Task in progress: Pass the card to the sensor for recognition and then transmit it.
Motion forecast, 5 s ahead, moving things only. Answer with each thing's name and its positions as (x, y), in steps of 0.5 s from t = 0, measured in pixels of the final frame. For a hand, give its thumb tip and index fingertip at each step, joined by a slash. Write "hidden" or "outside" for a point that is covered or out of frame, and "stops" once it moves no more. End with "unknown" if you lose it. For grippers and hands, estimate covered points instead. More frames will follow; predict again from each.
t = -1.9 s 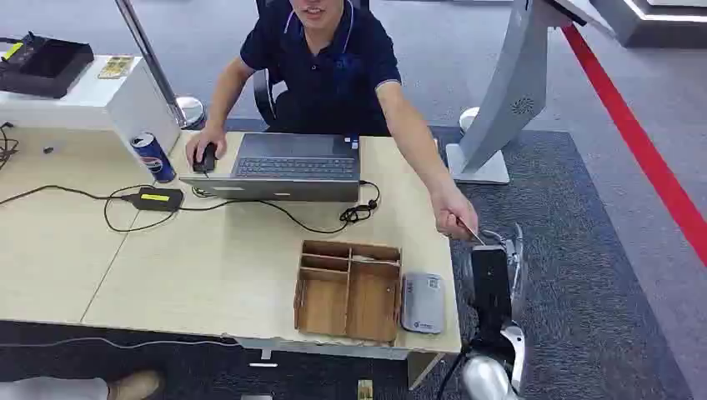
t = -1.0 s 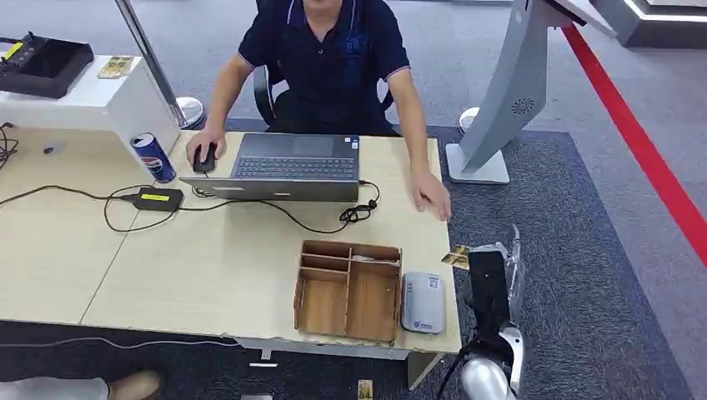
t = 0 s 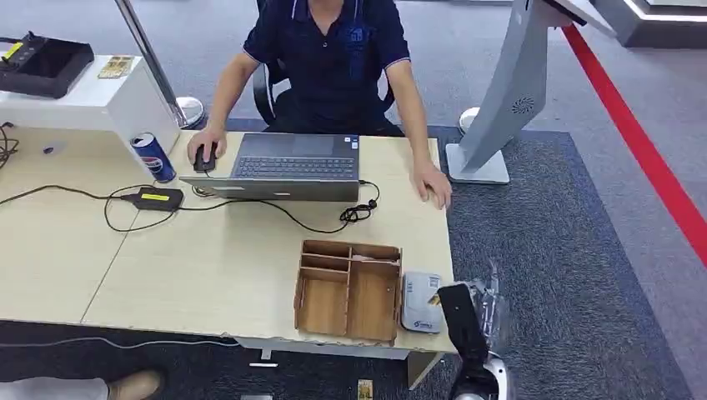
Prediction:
gold patterned card: (445, 298) hidden hidden hidden hidden hidden hidden hidden (447, 281) (469, 252) (422, 225)
five-fingered robot hand: (455, 297)/(452, 288) (439, 307)/(437, 299) (422, 317)/(421, 310) (412, 323)/(412, 317) (411, 324)/(411, 318) (410, 326)/(411, 320) (411, 329)/(413, 323) (412, 329)/(414, 323) (453, 283)/(450, 275) (476, 255)/(473, 247) (424, 230)/(418, 222)
human hand on the right: (425, 200)/(440, 208) (425, 200)/(440, 208) (425, 199)/(440, 208) (425, 199)/(440, 208) (425, 199)/(439, 208) (425, 199)/(439, 208) (425, 199)/(439, 208) (425, 199)/(439, 208) (431, 201)/(447, 207) (442, 181)/(458, 201) (406, 187)/(418, 210)

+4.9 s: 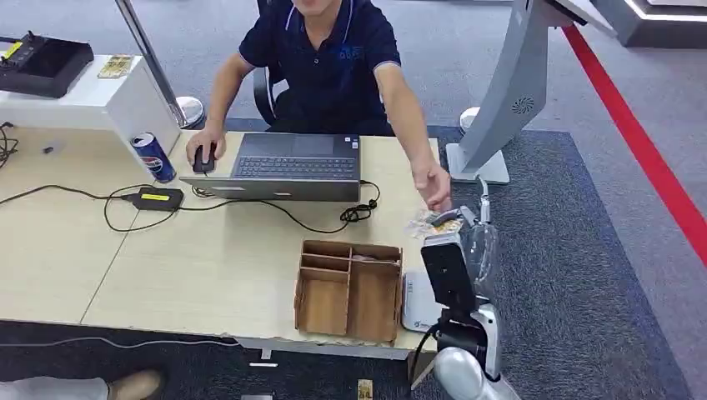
gold patterned card: (435, 225) (367, 225) (348, 221) hidden hidden (431, 158) (432, 159) (429, 161) (410, 161) (384, 150) (397, 131)
five-fingered robot hand: (437, 230)/(432, 222) (370, 230)/(365, 220) (351, 228)/(348, 213) (360, 254)/(372, 212) (369, 281)/(395, 211) (361, 284)/(391, 215) (357, 290)/(378, 223) (339, 288)/(353, 218) (340, 291)/(353, 225) (362, 299)/(378, 237) (374, 300)/(392, 239)
human hand on the right: (421, 188)/(433, 208) (345, 182)/(359, 218) (330, 176)/(346, 212) (382, 171)/(393, 194) (434, 167)/(440, 177) (426, 166)/(426, 173) (426, 167)/(428, 175) (423, 168)/(426, 172) (421, 166)/(426, 170) (391, 151)/(396, 159) (391, 133)/(395, 142)

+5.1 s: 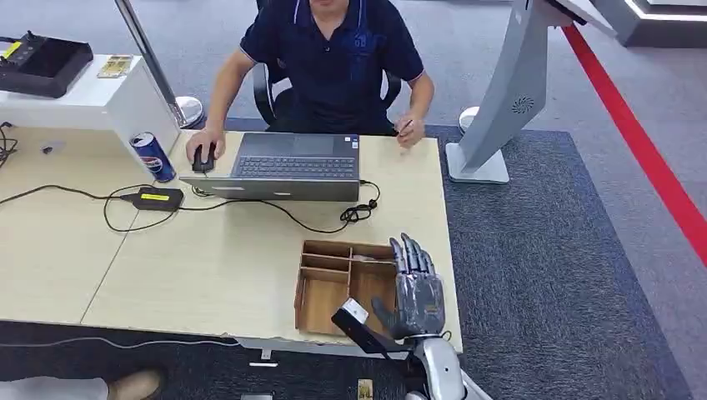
gold patterned card: (405, 127) (434, 166) stops
five-fingered robot hand: (374, 299)/(392, 239) (371, 286)/(392, 227) (366, 281)/(387, 218) (363, 279)/(383, 217) (359, 278)/(379, 216) (357, 276)/(375, 215) (356, 275)/(374, 215) (356, 275)/(373, 215) (357, 275)/(374, 215) (360, 275)/(380, 217) (362, 273)/(382, 215)
human hand on the right: (398, 129)/(401, 138) (425, 170)/(431, 172) stops

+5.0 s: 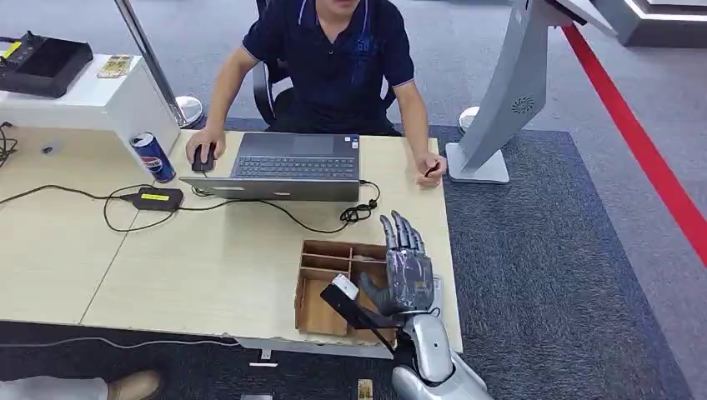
pinkish patterned card: (374, 260) (374, 260) (374, 260) (374, 260) (374, 260) (374, 260) (374, 260) (374, 260) (376, 258) (380, 254) (416, 229)
five-fingered robot hand: (362, 273)/(382, 215) (365, 273)/(383, 216) (365, 273)/(383, 217) (366, 272)/(381, 222) (367, 271)/(379, 227) (368, 271)/(376, 233) (370, 269)/(375, 237) (374, 265)/(375, 247) (377, 262)/(374, 253) (381, 259)/(377, 253) (415, 241)/(407, 234)
human hand on the right: (423, 172)/(430, 175) (423, 172)/(430, 175) (423, 172)/(430, 175) (423, 172)/(430, 175) (423, 172)/(430, 175) (423, 172)/(430, 175) (423, 172)/(430, 175) (423, 172)/(430, 175) (423, 172)/(430, 175) (424, 172)/(430, 175) (447, 166)/(445, 179)

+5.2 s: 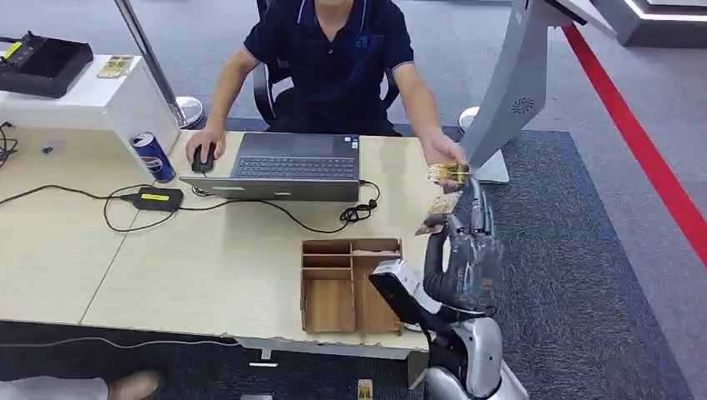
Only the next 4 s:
gold patterned card: (449, 173) (438, 172) (399, 171) (372, 173) (378, 165) (409, 149) (429, 167) stops
pinkish patterned card: (439, 214) (431, 195) (401, 192) (359, 196) (367, 183) (409, 154) (429, 169) stops
five-fingered robot hand: (436, 231)/(425, 222) (431, 212)/(419, 203) (402, 206)/(390, 197) (361, 205)/(350, 196) (347, 222)/(351, 190) (347, 257)/(382, 173) (390, 265)/(440, 207) (402, 271)/(455, 221) (404, 275)/(457, 228)
human hand on the right: (463, 161)/(455, 182) (462, 146)/(454, 175) (411, 159)/(413, 175) (366, 177)/(378, 178) (376, 167)/(384, 174) (426, 143)/(422, 160) (430, 165)/(440, 172) (427, 171)/(437, 175) (424, 172)/(432, 176)

